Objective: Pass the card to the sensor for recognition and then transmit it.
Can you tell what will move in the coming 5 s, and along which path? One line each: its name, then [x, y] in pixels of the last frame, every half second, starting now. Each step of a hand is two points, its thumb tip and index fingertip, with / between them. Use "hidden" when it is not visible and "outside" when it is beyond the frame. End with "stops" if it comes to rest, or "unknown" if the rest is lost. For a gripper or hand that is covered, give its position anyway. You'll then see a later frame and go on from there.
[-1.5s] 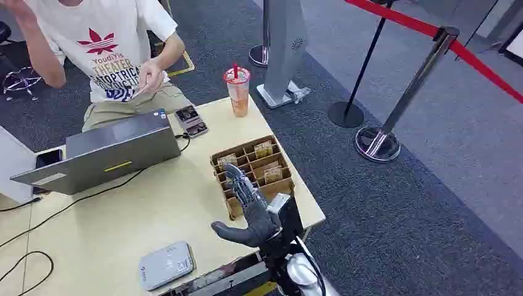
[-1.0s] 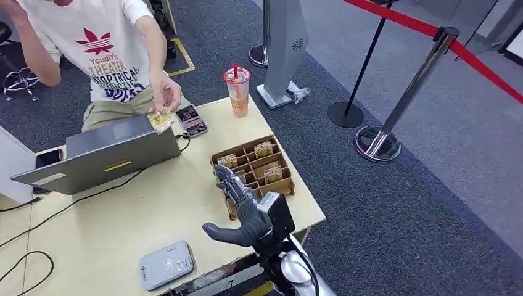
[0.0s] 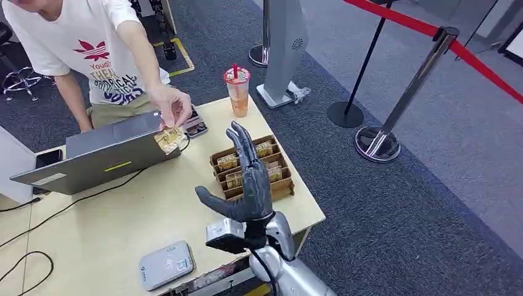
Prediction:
yellow hotel card: [170, 139] [175, 148] [180, 156] [182, 159] [184, 161] [185, 163] [185, 161] [186, 159] [187, 159] [183, 171] [161, 214]
robot hand: [197, 190]/[228, 131] [194, 180]/[207, 141] [191, 170]/[186, 151] [190, 171]/[184, 146] [189, 175]/[186, 138] [189, 179]/[188, 130] [191, 170]/[187, 145] [194, 163]/[187, 156] [197, 160]/[192, 155] [194, 169]/[192, 159] [173, 205]/[170, 194]
human hand on the right: [170, 125]/[177, 127] [177, 135]/[184, 135] [183, 145]/[191, 143] [186, 148]/[193, 145] [187, 148]/[194, 145] [189, 149]/[195, 146] [190, 148]/[198, 145] [191, 146]/[202, 143] [186, 127]/[198, 130] [169, 87]/[178, 91] [181, 105]/[188, 108]

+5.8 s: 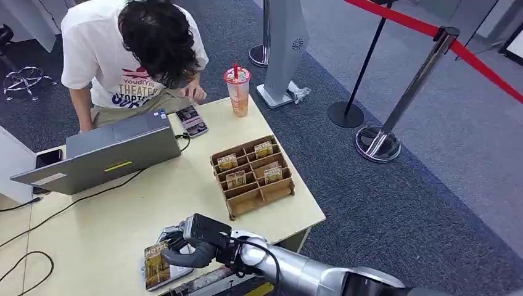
yellow hotel card: [158, 265] [163, 257] [178, 257] [181, 253] [185, 237] [189, 204] [194, 170] [195, 143] [192, 125] [181, 122] [175, 115]
robot hand: [163, 253]/[159, 242] [171, 248]/[167, 237] [184, 249]/[181, 238] [187, 246]/[186, 235] [192, 230]/[191, 221] [199, 197]/[199, 188] [206, 164]/[207, 155] [207, 140]/[208, 130] [201, 126]/[200, 116] [186, 124]/[183, 116] [182, 119]/[177, 111]
human hand on the right: [182, 93]/[191, 100] [182, 101]/[193, 106] [183, 97]/[195, 104] [184, 100]/[198, 110] [184, 101]/[200, 114] [183, 101]/[201, 114] [182, 101]/[201, 114] [181, 102]/[201, 115] [179, 103]/[200, 114] [175, 107]/[197, 114] [175, 106]/[195, 113]

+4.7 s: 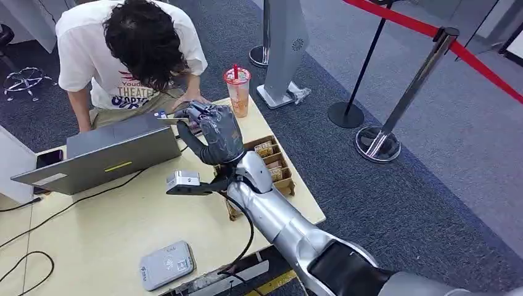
yellow hotel card: [176, 121] [175, 111] [185, 101] [190, 97] [187, 99] [182, 103] [180, 104] [181, 103] hidden hidden [221, 114]
robot hand: [180, 123]/[175, 116] [183, 115]/[179, 107] [192, 106]/[188, 98] [196, 102]/[193, 93] [193, 103]/[190, 94] [187, 105]/[185, 97] [183, 108]/[180, 98] [180, 116]/[176, 90] [181, 133]/[175, 85] [187, 153]/[182, 104] [195, 165]/[186, 114]
human hand on the right: [173, 108]/[195, 114] [176, 105]/[195, 113] [176, 105]/[194, 112] [176, 105]/[194, 111] [176, 104]/[187, 111] [176, 102]/[179, 111] [176, 100]/[175, 111] [175, 92]/[179, 101] [182, 85]/[192, 91] [198, 97]/[211, 102] [200, 102]/[220, 108]

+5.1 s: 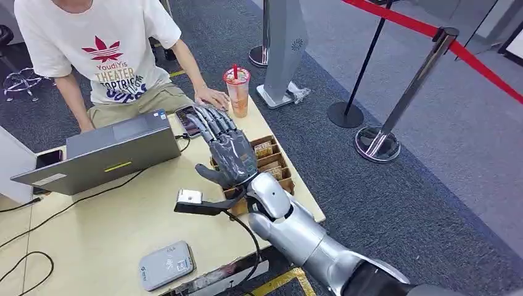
robot hand: [197, 167]/[187, 115] [211, 169]/[202, 119] [227, 172]/[219, 123] [229, 173]/[224, 123] [234, 173]/[233, 121] [239, 170]/[237, 131] [244, 167]/[242, 141] [247, 170]/[245, 149] [249, 177]/[247, 156] [253, 183]/[250, 162] [261, 181]/[258, 164]
human hand on the left: [97, 133]/[92, 142] [113, 118]/[110, 127] [124, 113]/[123, 128] [110, 108]/[107, 115] [95, 131]/[90, 140] stops
human hand on the right: [200, 102]/[221, 109] [187, 100]/[202, 102] [176, 110]/[184, 114] [171, 110]/[180, 113] [175, 105]/[181, 110] [174, 105]/[179, 110] [172, 105]/[178, 111] [171, 104]/[177, 111] [171, 102]/[175, 110] [171, 101]/[176, 109] [175, 101]/[185, 110]

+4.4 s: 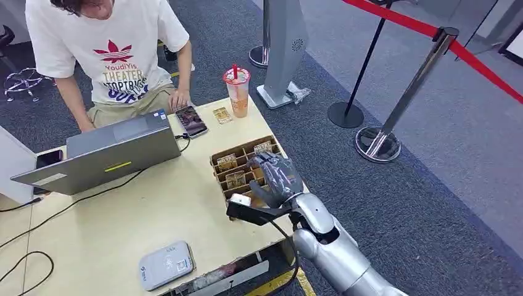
robot hand: [251, 183]/[248, 162] [259, 182]/[256, 163] [267, 180]/[264, 165] [275, 180]/[271, 165] [279, 178]/[275, 157] [279, 179]/[275, 161] [277, 180]/[273, 164] [275, 181]/[272, 166] [274, 182]/[270, 168] [275, 179]/[273, 170] [276, 176]/[273, 167]
human hand on the right: [170, 101]/[174, 109] [174, 101]/[183, 109] [178, 102]/[192, 110] [181, 102]/[196, 110] [179, 106]/[194, 115] [181, 101]/[198, 112] [179, 98]/[194, 107] [178, 95]/[190, 103] [177, 92]/[186, 98] [179, 107]/[186, 112] [179, 102]/[186, 108]

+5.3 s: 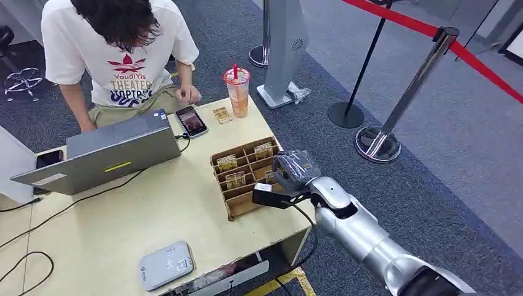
yellow hotel card: [274, 178] [274, 177] [274, 176] [273, 174] [272, 170] [271, 166] [268, 156] [262, 139] [249, 111] hidden hidden
wooden card organizer: [252, 177] [252, 177] [252, 176] [251, 175] [250, 173] [250, 171] [248, 168] stops
robot hand: [276, 174]/[273, 164] [275, 173]/[271, 157] [273, 172]/[270, 154] [269, 171]/[267, 156] [267, 169]/[265, 158] [265, 168]/[263, 158] [261, 159]/[258, 149] [255, 141]/[251, 131] [245, 112]/[241, 102] [216, 89]/[212, 80] [190, 91]/[185, 82]
human hand on the right: [177, 94]/[186, 101] [175, 101]/[191, 110] [175, 105]/[195, 115] [176, 104]/[198, 114] [177, 104]/[197, 114] [176, 105]/[197, 114] [176, 105]/[199, 115] [179, 102]/[200, 113] [193, 91]/[201, 104] [192, 90]/[200, 96] [181, 98]/[192, 100]

